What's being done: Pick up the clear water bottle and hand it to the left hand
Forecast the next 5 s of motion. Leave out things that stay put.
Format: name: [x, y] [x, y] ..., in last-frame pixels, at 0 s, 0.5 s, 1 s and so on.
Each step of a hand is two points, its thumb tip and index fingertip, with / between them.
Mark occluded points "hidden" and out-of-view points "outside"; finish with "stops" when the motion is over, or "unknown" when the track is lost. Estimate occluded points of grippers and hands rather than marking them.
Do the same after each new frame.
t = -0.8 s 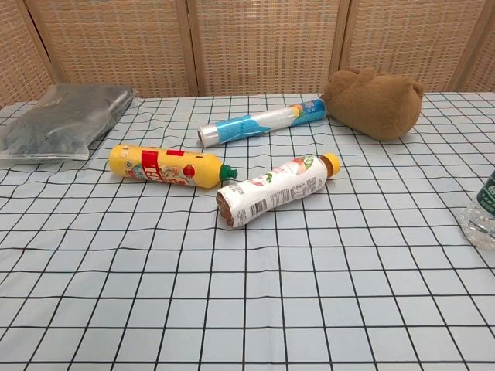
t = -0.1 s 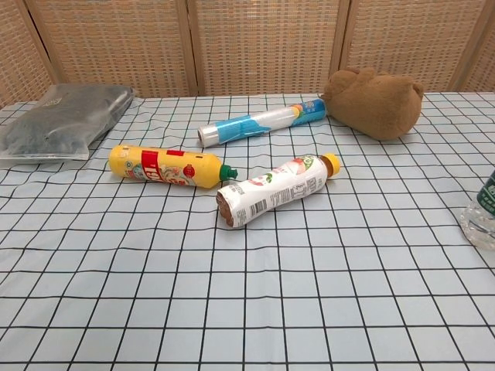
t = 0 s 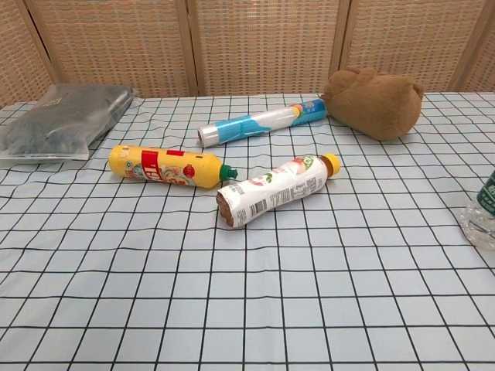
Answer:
clear water bottle with green label: [487, 210] [487, 210] [487, 216] [475, 159] [396, 105] [318, 100] [298, 99] [280, 99] [274, 100] [261, 89] [238, 84]
left robot hand: outside outside outside outside [18, 185]/[56, 80] [204, 163]/[220, 79] [260, 147]/[266, 72] [305, 131]/[302, 70] [310, 118]/[303, 88] [298, 108]/[293, 86] [277, 99]/[273, 78]
right robot hand: outside outside outside outside [397, 70]/[389, 47] [307, 62]/[298, 35] [283, 58]/[274, 31] [263, 55]/[256, 30] [263, 53]/[262, 17] outside outside

